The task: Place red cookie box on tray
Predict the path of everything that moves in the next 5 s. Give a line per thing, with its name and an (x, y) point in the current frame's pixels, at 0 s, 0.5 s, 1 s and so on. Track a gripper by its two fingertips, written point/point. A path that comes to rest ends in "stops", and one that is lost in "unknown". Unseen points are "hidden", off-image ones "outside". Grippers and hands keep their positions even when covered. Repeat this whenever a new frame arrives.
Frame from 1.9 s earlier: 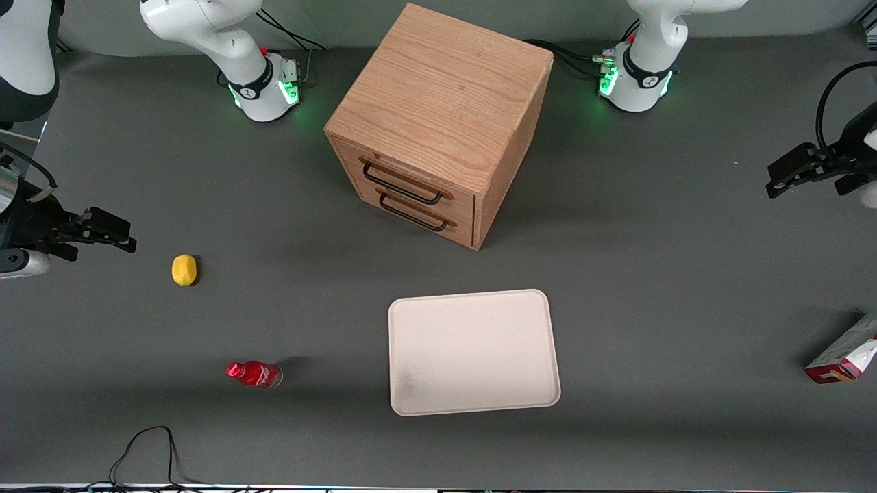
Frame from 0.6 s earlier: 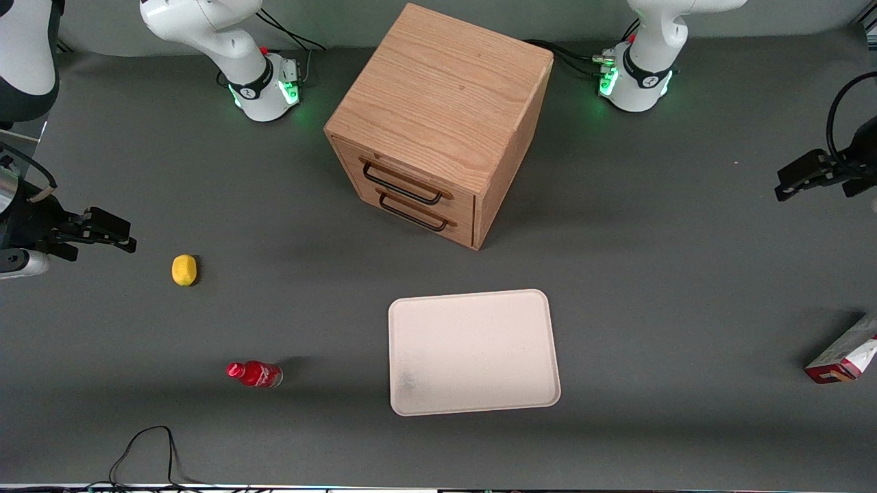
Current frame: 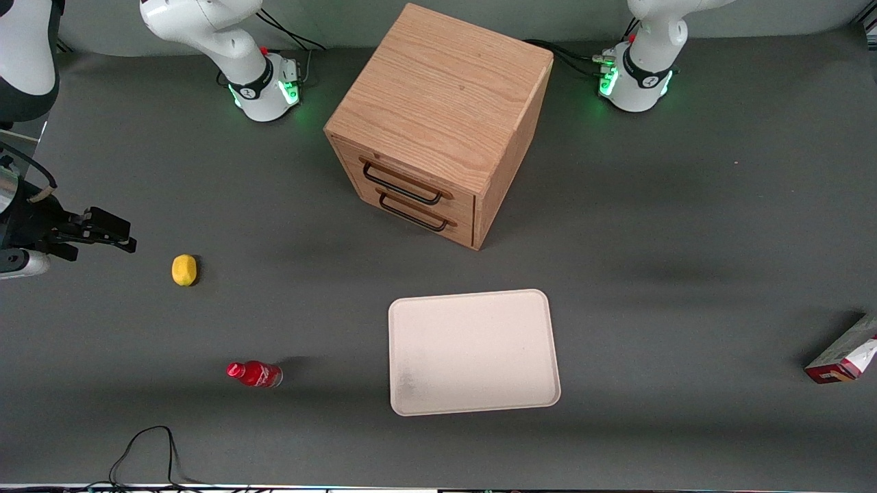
right gripper: outside outside outside outside (847, 316)/(866, 323) (848, 326)/(870, 334) (855, 333)/(862, 340) outside outside outside outside

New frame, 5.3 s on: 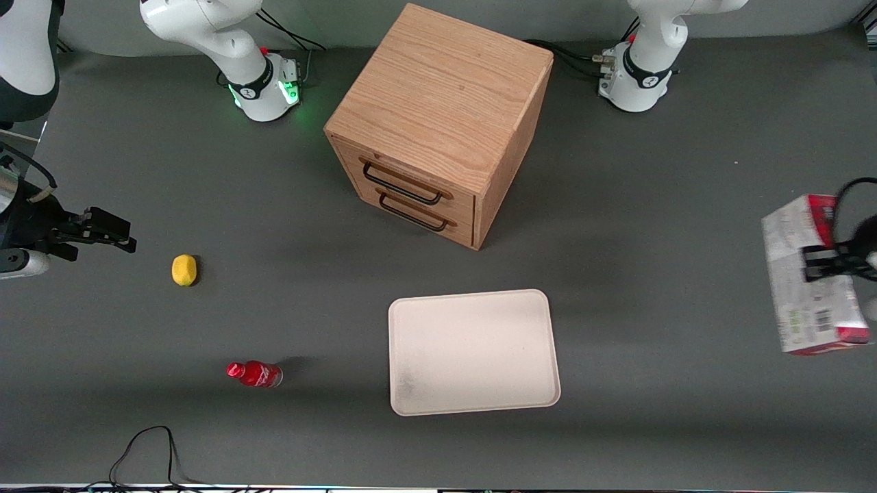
red cookie box: (815, 275) (665, 261) (580, 259) (563, 292) (547, 325) (538, 345) stops
right gripper: (802, 257)/(806, 273) (639, 250)/(656, 255) (550, 247)/(569, 253) (539, 284)/(557, 287) (527, 320)/(545, 322) (521, 342)/(539, 342) (514, 342)/(543, 344) (517, 329)/(550, 332) (569, 269)/(589, 279) (702, 245)/(709, 238) (778, 236)/(778, 215)

